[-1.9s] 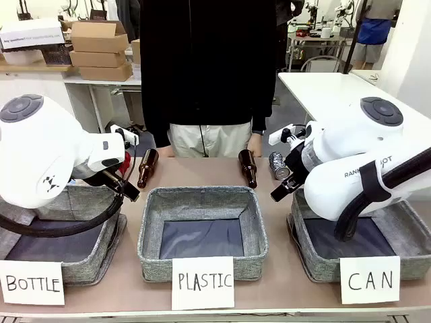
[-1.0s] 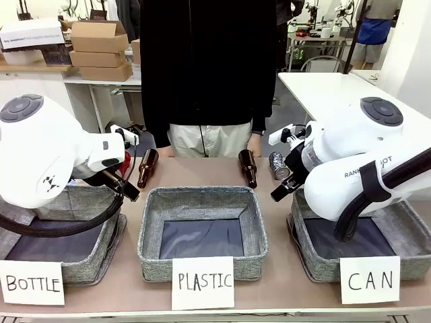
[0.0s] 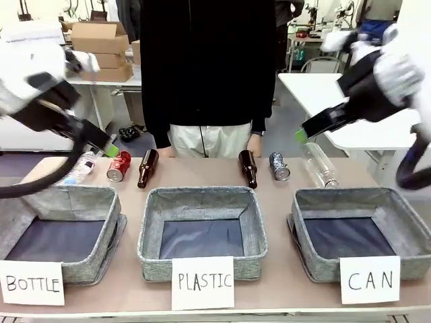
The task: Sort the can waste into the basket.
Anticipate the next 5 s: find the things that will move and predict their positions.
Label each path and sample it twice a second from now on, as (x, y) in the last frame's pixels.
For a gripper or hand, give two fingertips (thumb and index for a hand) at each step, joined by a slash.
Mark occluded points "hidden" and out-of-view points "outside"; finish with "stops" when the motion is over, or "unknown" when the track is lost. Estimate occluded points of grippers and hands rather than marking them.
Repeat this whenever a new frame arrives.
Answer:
large clear plastic bottle: (320, 166) (320, 166) (320, 166) (320, 166) (277, 90) (232, 30) (204, 96) (204, 232) stops
hand on the left: (173, 164)/(167, 172) (173, 164)/(166, 172) (172, 164)/(166, 172) (173, 164)/(167, 172) (173, 164)/(167, 172) (171, 164)/(165, 172) (168, 163)/(161, 171) (164, 158)/(158, 167) (163, 160)/(156, 168) (162, 164)/(155, 172) (160, 164)/(153, 172)
hand on the right: (248, 156)/(253, 164) (247, 156)/(251, 164) (248, 143)/(252, 152) (289, 152)/(310, 157) (257, 94)/(272, 100) (234, 27)/(231, 41) (215, 86)/(214, 103) (205, 206)/(215, 229) (216, 118)/(220, 128) (242, 152)/(247, 160) (238, 154)/(243, 162)
robot's left gripper: (113, 154)/(87, 142) (2, 118)/(10, 141) outside/(4, 138) outside outside outside/(3, 135) (81, 130)/(60, 138) (84, 127)/(62, 135) (118, 145)/(95, 151) (126, 156)/(102, 160) (132, 168)/(109, 171)
robot's right gripper: (328, 127)/(299, 136) (423, 142)/(412, 111) outside outside stops

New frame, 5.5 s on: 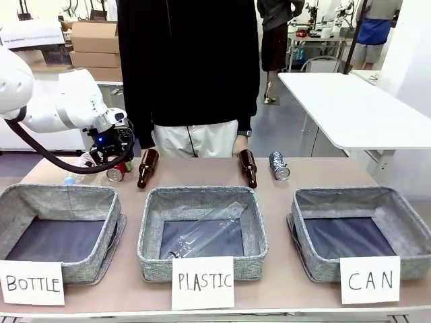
red can: (119, 166) (118, 166) (101, 156) (51, 162) (54, 191) (153, 189) (251, 187) (314, 184) (347, 181) (361, 184) (354, 210)
brown glass bottle: (147, 167) (147, 167) (147, 167) (147, 167) (154, 148) (172, 102) (190, 56) (201, 28) stops
hand on the left: (158, 164)/(152, 172) (166, 163)/(160, 171) (169, 162)/(163, 170) (165, 157)/(151, 165) (167, 137)/(145, 142) (182, 97)/(164, 98) (198, 57)/(184, 53) (208, 32)/(197, 26) stops
robot's left gripper: (130, 169)/(114, 172) (127, 171)/(116, 172) (122, 160)/(111, 161) (59, 168)/(47, 169) (18, 207)/(7, 206) (117, 187)/(110, 184) (311, 194)/(303, 183) (327, 196)/(319, 186) (356, 193)/(351, 181) (370, 199)/(364, 180) (371, 203)/(364, 180)

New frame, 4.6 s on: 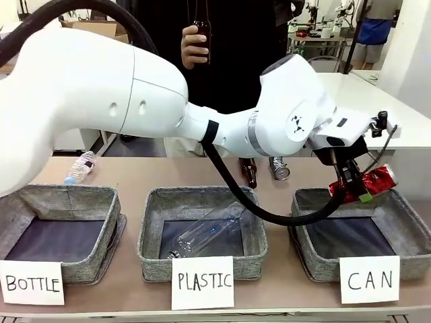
red can: (363, 184) (351, 216) (349, 223) stops
brown glass bottle: (201, 30) (200, 29) (199, 28) (197, 26) (184, 32) (126, 136) (68, 240) (74, 240) stops
hand on the left: (208, 34)/(198, 29) (207, 33)/(197, 28) (205, 32)/(195, 27) (204, 30)/(193, 24) (197, 38)/(180, 34) (143, 138)/(115, 138) (90, 237)/(51, 242) (143, 108)/(138, 118) (157, 164)/(151, 172) (159, 165)/(153, 172) (161, 166)/(155, 173)
hand on the right: outside outside (240, 157)/(245, 165) (241, 156)/(246, 164) (240, 156)/(246, 164) (241, 153)/(246, 160) (241, 149)/(247, 157) (237, 155)/(242, 163) (232, 154)/(238, 157) (232, 155)/(237, 159) (231, 156)/(236, 161)
robot's left gripper: (370, 201)/(363, 179) (371, 203)/(363, 179) (328, 180)/(314, 163) (208, 103)/(196, 118) (60, 112)/(78, 145) stops
robot's right gripper: outside outside outside outside (364, 112)/(360, 60) (365, 110)/(362, 57) (366, 110)/(362, 57) (366, 110)/(362, 57) (332, 143)/(305, 115) (333, 161)/(301, 145) (317, 144)/(289, 135)

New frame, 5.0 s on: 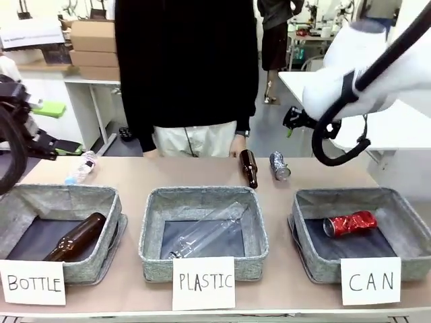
brown glass bottle: (248, 168) (248, 168) (248, 168) (248, 168) (249, 168) (222, 98) (198, 25) (180, 27) (143, 58) (48, 187) (49, 238)
black and silver can: (279, 166) (279, 166) (279, 166) (279, 166) (283, 168) (288, 160) (310, 161) (355, 187) (390, 207) (380, 212) (359, 245)
hand on the left: (161, 166)/(155, 173) (168, 165)/(162, 172) (171, 164)/(165, 172) (171, 164)/(165, 172) (171, 164)/(165, 172) (173, 163)/(167, 171) (174, 134)/(167, 141) (171, 70)/(163, 73) (147, 49)/(136, 49) (62, 183)/(36, 182) (67, 215)/(42, 214)
hand on the right: (231, 156)/(236, 161) (218, 137)/(221, 145) (218, 136)/(220, 143) (221, 143)/(225, 149) (236, 164)/(246, 166) (220, 90)/(226, 99) (212, 23)/(208, 39) (210, 58)/(207, 74) (215, 100)/(215, 112) (243, 155)/(248, 157) (239, 155)/(243, 158)
robot's right gripper: (317, 144)/(289, 135) (294, 161)/(270, 155) (289, 170)/(266, 164) (286, 173)/(280, 171) (285, 172)/(282, 172) (289, 172)/(282, 170) (304, 150)/(295, 149) (371, 181)/(359, 180) (386, 217)/(377, 215) (392, 209)/(366, 202) (384, 202)/(361, 193)

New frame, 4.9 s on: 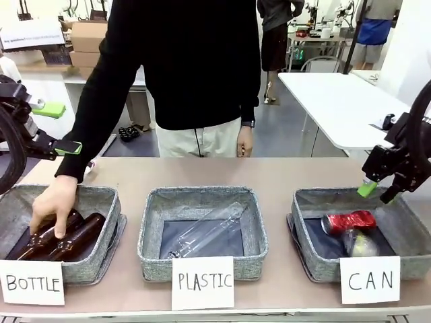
small plastic bottle with blue cap: (81, 169) (81, 169) (81, 169) (81, 169) (81, 169) (91, 166) (175, 52) (185, 60) (164, 216) (166, 233) (166, 233)
hand on the left: (60, 237)/(32, 233) (94, 127)/(81, 135) (133, 137)/(125, 146) (149, 156)/(142, 162) (127, 141)/(117, 145) (109, 165)/(87, 159) (180, 50)/(167, 46) (191, 56)/(177, 54) (179, 200)/(153, 208) (175, 198)/(162, 210) (164, 179)/(155, 189)
hand on the right: (240, 154)/(244, 157) (236, 156)/(241, 161) (233, 156)/(238, 161) (232, 157)/(236, 161) (232, 158)/(236, 164) (237, 158)/(242, 164) (237, 158)/(242, 165) (240, 158)/(245, 164) (244, 156)/(249, 161) (243, 155)/(247, 160) (238, 155)/(242, 159)
robot's right gripper: (383, 203)/(363, 195) (390, 200)/(359, 188) (370, 169)/(354, 138) (374, 141)/(377, 97) (373, 148)/(370, 107) stops

